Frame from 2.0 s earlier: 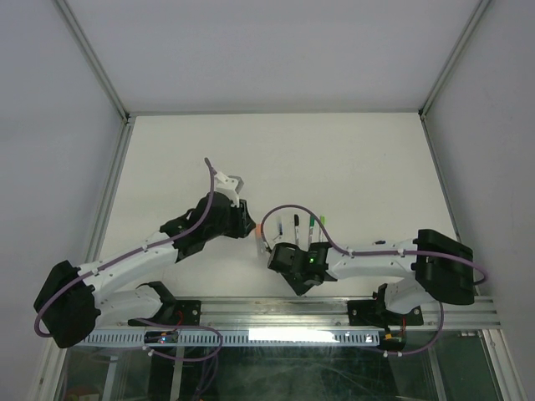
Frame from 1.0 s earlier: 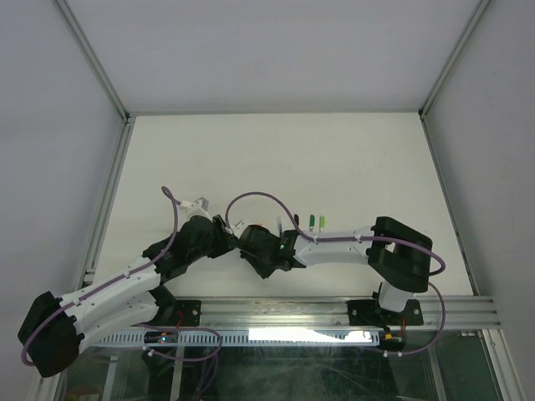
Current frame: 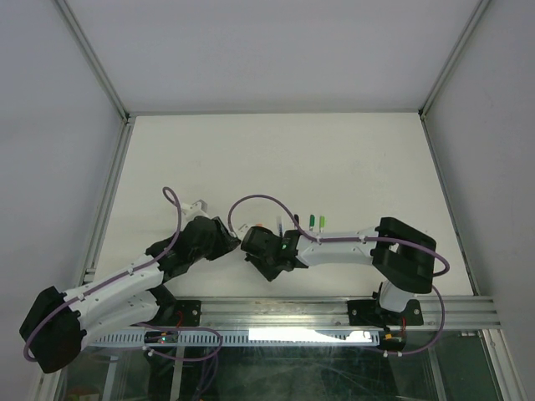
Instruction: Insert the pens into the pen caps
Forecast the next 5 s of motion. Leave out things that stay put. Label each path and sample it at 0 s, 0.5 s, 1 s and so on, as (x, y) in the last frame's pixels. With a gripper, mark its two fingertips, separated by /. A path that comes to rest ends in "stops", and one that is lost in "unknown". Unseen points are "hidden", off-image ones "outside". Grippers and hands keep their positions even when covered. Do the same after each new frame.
robot's left gripper: (228, 246)/(238, 241) (235, 249)/(247, 243) (239, 253)/(250, 247) (243, 257)/(254, 250) (247, 257)/(252, 253) (247, 255)/(249, 254) (251, 224)/(253, 224) (261, 210)/(263, 210) (256, 210)/(265, 211) (256, 177)/(270, 182) (271, 201)/(283, 207)
robot's right gripper: (266, 274)/(266, 274) (264, 274)/(264, 274) (261, 274)/(261, 274) (258, 272)/(258, 272) (257, 271)/(257, 271) (256, 272)/(260, 268) (254, 239)/(266, 230) (256, 233)/(267, 224) (266, 218)/(266, 218) (286, 213)/(286, 213) (285, 205)/(285, 205)

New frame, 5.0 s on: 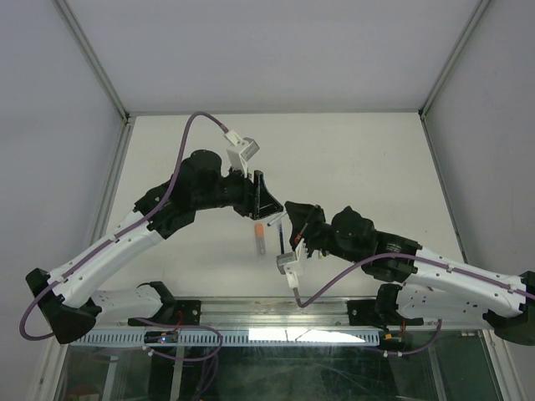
white pen with blue tip: (283, 216) hidden hidden hidden (245, 190) (242, 189) (237, 192) (234, 194) (231, 195) (229, 197) (236, 190)
robot's left gripper: (272, 201)/(283, 207) (277, 212)/(286, 219) (285, 217)/(286, 218) (262, 195)/(264, 195) (248, 193)/(250, 193) (245, 192)/(246, 193) (239, 195)/(241, 195) (236, 197)/(237, 198) (234, 201)/(235, 202) stops
robot's right gripper: (285, 205)/(285, 205) (285, 203)/(285, 203) (284, 204)/(284, 204) (286, 225)/(292, 209) (339, 199)/(356, 202) (355, 208)/(368, 193) (379, 247)/(378, 228) (377, 243)/(374, 226) (377, 244)/(374, 232) (361, 226)/(362, 224) (332, 206)/(334, 205)

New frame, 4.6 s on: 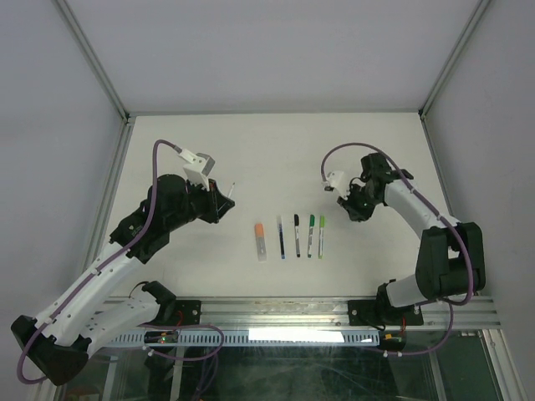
white pen with blue tip: (228, 197) (238, 188) (248, 179) (257, 177) (260, 178) (261, 178) (262, 178) stops
blue pen cap: hidden hidden (283, 168) (279, 158) (277, 154) (276, 154) (275, 154) (273, 156) (269, 159) (266, 164) (267, 163)
robot's left gripper: (231, 201)/(233, 201) (233, 200)/(234, 201) (253, 184)/(254, 185) (265, 178)/(266, 179) (268, 179)/(269, 180) (269, 180)/(270, 181) (269, 180)/(270, 181) (269, 180)/(270, 181) (269, 181)/(270, 182) (269, 185)/(270, 186) (270, 181)/(271, 182)
robot's right gripper: (351, 218)/(352, 216) (328, 201)/(330, 200) (291, 169)/(293, 170) (281, 148)/(281, 149) (277, 149)/(278, 149) (278, 148)/(278, 148) (277, 149)/(277, 150) (272, 152)/(273, 152) (268, 155)/(269, 155) (263, 162)/(264, 162) (260, 170)/(263, 169)

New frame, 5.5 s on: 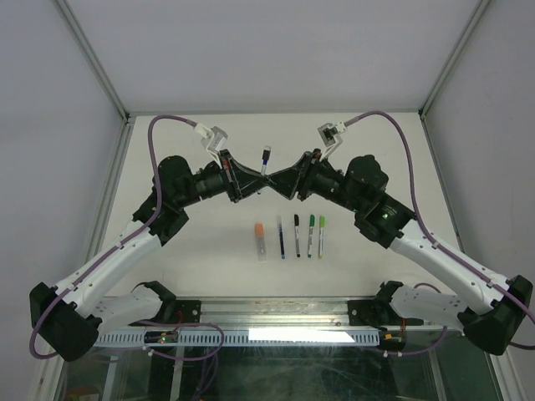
white pen with blue tip: (262, 174) (262, 171) (262, 171) (262, 171) (263, 172) (263, 186) (269, 163) (255, 148) (250, 186) (245, 223) (243, 240)
blue pen cap: (266, 155) (265, 151) (265, 151) (265, 152) (267, 153) (269, 169) (274, 144) (257, 128) hidden hidden hidden
robot's left gripper: (269, 176)/(270, 177) (269, 174)/(270, 175) (269, 174)/(270, 175) (269, 174)/(270, 175) (269, 173)/(270, 174) (268, 187)/(269, 188) (274, 162)/(276, 163) (262, 150)/(263, 151) (246, 204)/(248, 204) (244, 242)/(246, 242) (241, 246)/(245, 244)
robot's right gripper: (263, 178)/(270, 175) (265, 156)/(277, 153) (257, 153)/(266, 151) (260, 148)/(262, 148) (262, 153)/(263, 153) (261, 171)/(262, 171) (267, 144)/(270, 143) (275, 163)/(288, 157) (292, 218)/(313, 216) (297, 217)/(319, 217) (299, 217)/(323, 217)

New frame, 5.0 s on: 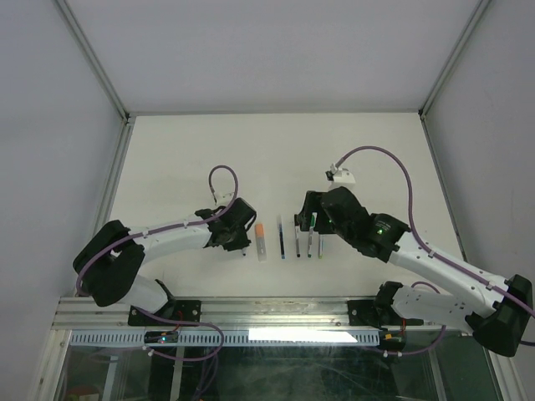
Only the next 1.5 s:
robot's left gripper: (241, 246)/(245, 244) (230, 237)/(244, 234) (195, 198)/(223, 191) (165, 194)/(192, 187)
robot's right gripper: (299, 217)/(323, 217) (301, 214)/(331, 212) (335, 180)/(364, 184) (345, 189)/(373, 190)

